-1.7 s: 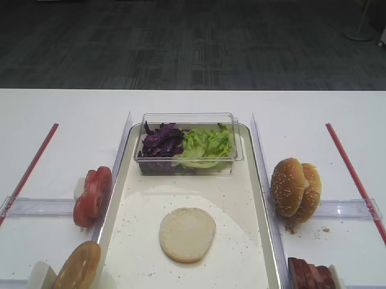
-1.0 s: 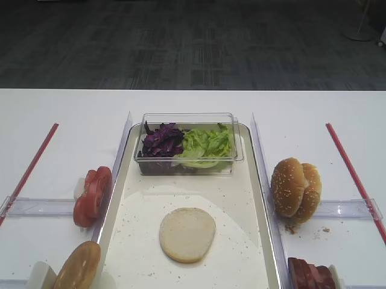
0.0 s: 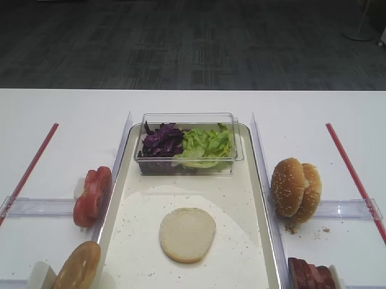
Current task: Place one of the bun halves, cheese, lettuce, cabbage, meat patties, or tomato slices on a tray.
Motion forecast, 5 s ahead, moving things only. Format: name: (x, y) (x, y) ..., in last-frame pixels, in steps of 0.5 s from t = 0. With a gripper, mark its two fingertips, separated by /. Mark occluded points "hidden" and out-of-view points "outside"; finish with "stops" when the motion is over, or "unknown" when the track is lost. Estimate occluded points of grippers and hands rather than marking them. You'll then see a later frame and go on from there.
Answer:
robot's right gripper: outside outside outside outside (351, 94)/outside (330, 119)/(361, 119) (326, 127)/(356, 127) (326, 126)/(356, 126) (307, 126)/(338, 127) (261, 107)/(291, 109) (218, 112)/(246, 112)

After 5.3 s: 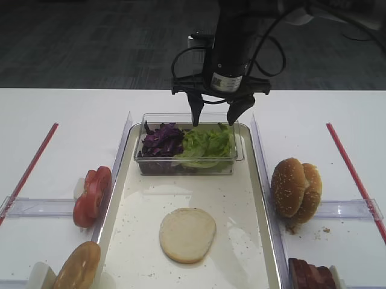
green lettuce leaf: (204, 144) (204, 144) (204, 144) (204, 144) (204, 144) (205, 145) (205, 146) (206, 145) (206, 144) (206, 144) (205, 130)
robot's right gripper: (197, 122)/(225, 122) (194, 138)/(220, 137) (194, 142)/(220, 141) (195, 146)/(219, 144) (195, 152)/(218, 150) (195, 155)/(217, 153) (198, 156)/(214, 155) (201, 148)/(213, 147) (204, 149)/(210, 148) (206, 149)/(209, 148) (204, 127)/(207, 127)

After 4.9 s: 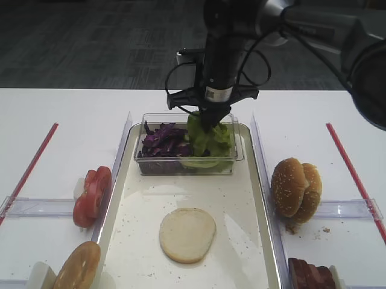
green lettuce leaf: (206, 134) (203, 114) (201, 107) (201, 104) (204, 105) (201, 113) (180, 152) (166, 198) (174, 194) (182, 211) (186, 217)
robot's right gripper: (205, 132)/(208, 131) (202, 108)/(206, 107) (201, 98)/(204, 98) (198, 99)/(202, 99) (195, 83)/(198, 83) (202, 107)/(206, 106) (178, 146)/(182, 145) (163, 196)/(168, 194) (169, 193)/(174, 191) (177, 208)/(181, 205) (182, 220)/(186, 217)

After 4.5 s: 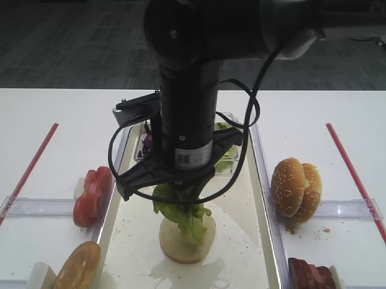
green lettuce leaf: (183, 212) (186, 217) (189, 223) (192, 229) (189, 232) (190, 235) (192, 237) stops
robot's right gripper: (177, 208)/(181, 206) (182, 220)/(186, 217) (184, 222)/(188, 220) (183, 226)/(187, 224) (179, 232)/(182, 230) (179, 228)/(184, 224) (175, 231)/(192, 218) (170, 234)/(200, 210) (167, 237)/(203, 208) (161, 227)/(198, 198) (144, 199)/(182, 172)

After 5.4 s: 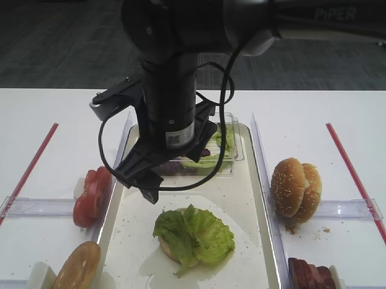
robot's right gripper: (153, 197)/(185, 166) (192, 165)/(223, 142) (254, 131)/(287, 116) (321, 114)/(359, 107) (362, 111)/outside (361, 110)/outside (378, 92)/outside outside outside outside outside

